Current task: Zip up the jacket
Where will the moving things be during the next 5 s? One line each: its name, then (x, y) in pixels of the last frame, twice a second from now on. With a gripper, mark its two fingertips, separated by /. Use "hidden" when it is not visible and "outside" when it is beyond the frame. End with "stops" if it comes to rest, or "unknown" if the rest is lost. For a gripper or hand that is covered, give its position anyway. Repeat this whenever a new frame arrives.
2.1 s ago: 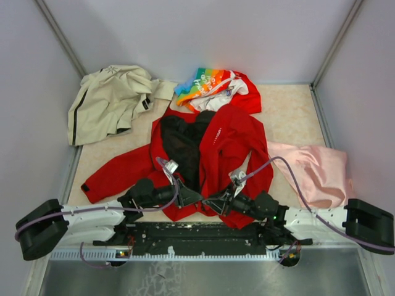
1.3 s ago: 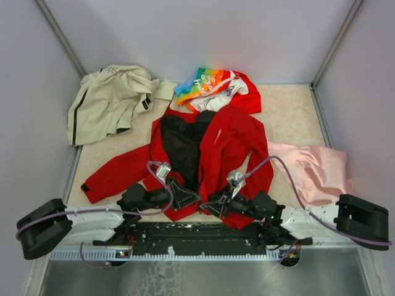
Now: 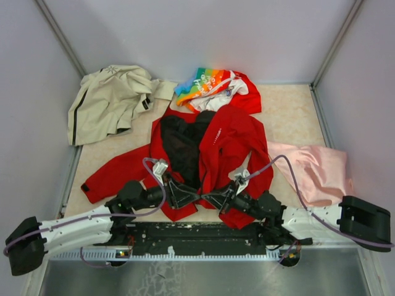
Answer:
robot's left gripper: (197, 191)/(199, 195) (197, 197)/(200, 200) (199, 199)/(200, 201) (198, 198)/(200, 200) (198, 196)/(199, 197) (197, 194)/(199, 195) (198, 194)/(198, 195) (197, 194)/(198, 195) (197, 194)/(197, 194) (198, 195)/(198, 195) (200, 199)/(200, 199)
robot's right gripper: (202, 193)/(202, 193) (202, 188)/(202, 188) (202, 186)/(202, 186) stops

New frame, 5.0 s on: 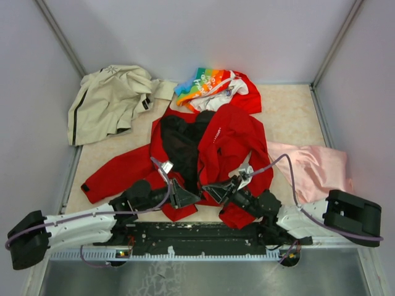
robot's left gripper: (200, 198)/(200, 198) (190, 199)/(194, 199) (179, 201)/(189, 201) (188, 202)/(201, 202) (186, 204)/(198, 204) (183, 206)/(197, 207) (184, 205)/(186, 205) (175, 197)/(175, 197) (186, 178)/(186, 178) stops
robot's right gripper: (203, 184)/(203, 184) (206, 179)/(206, 179) (210, 179)/(210, 179) (211, 178)/(211, 178) (213, 175)/(213, 175) (213, 175)/(213, 175) (216, 174)/(216, 174) (214, 176)/(214, 176) (210, 175)/(210, 175) (204, 182)/(204, 182) (203, 183)/(203, 183)

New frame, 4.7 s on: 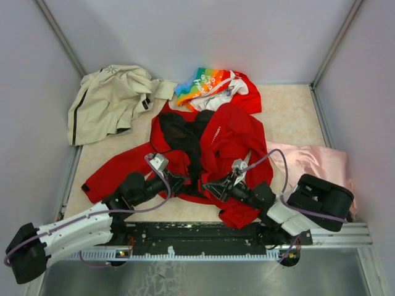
robot's right gripper: (203, 183)/(203, 183) (203, 182)/(203, 182) (201, 182)/(201, 182) (200, 181)/(200, 181) (198, 180)/(198, 180) (198, 181)/(198, 181) (197, 180)/(197, 180) (197, 180)/(197, 180) (197, 179)/(197, 179) stops

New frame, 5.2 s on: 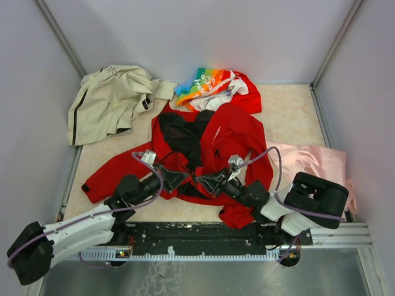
robot's left gripper: (187, 172)/(187, 172) (187, 171)/(187, 171) (187, 171)/(187, 171) (187, 170)/(187, 170) (188, 171)/(188, 171) (188, 171)/(188, 171) (190, 174)/(190, 174) (190, 176)/(190, 176) (192, 179)/(192, 179) (190, 180)/(190, 180) (188, 181)/(190, 181)

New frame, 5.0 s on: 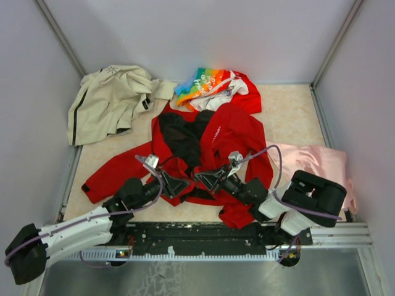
robot's left gripper: (188, 181)/(190, 182) (189, 179)/(191, 180) (192, 181)/(192, 182) (199, 187)/(199, 187) (197, 187)/(197, 187) (190, 182)/(194, 184) (188, 183)/(192, 184) (188, 180)/(191, 180) (190, 180)/(190, 180) (197, 186)/(197, 186) (196, 188)/(196, 188)

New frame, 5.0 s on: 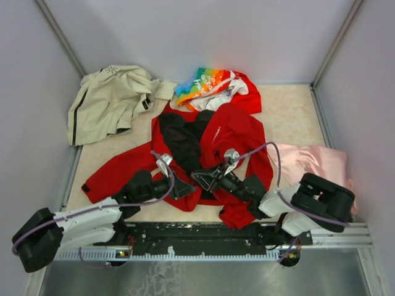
robot's right gripper: (192, 173)/(193, 171) (201, 178)/(205, 174) (201, 191)/(204, 188) (200, 193)/(202, 191) (194, 193)/(196, 191) (199, 189)/(201, 187) (205, 192)/(206, 190) (201, 191)/(202, 189) (202, 194)/(204, 190) (205, 203)/(207, 196) (200, 201)/(200, 196)

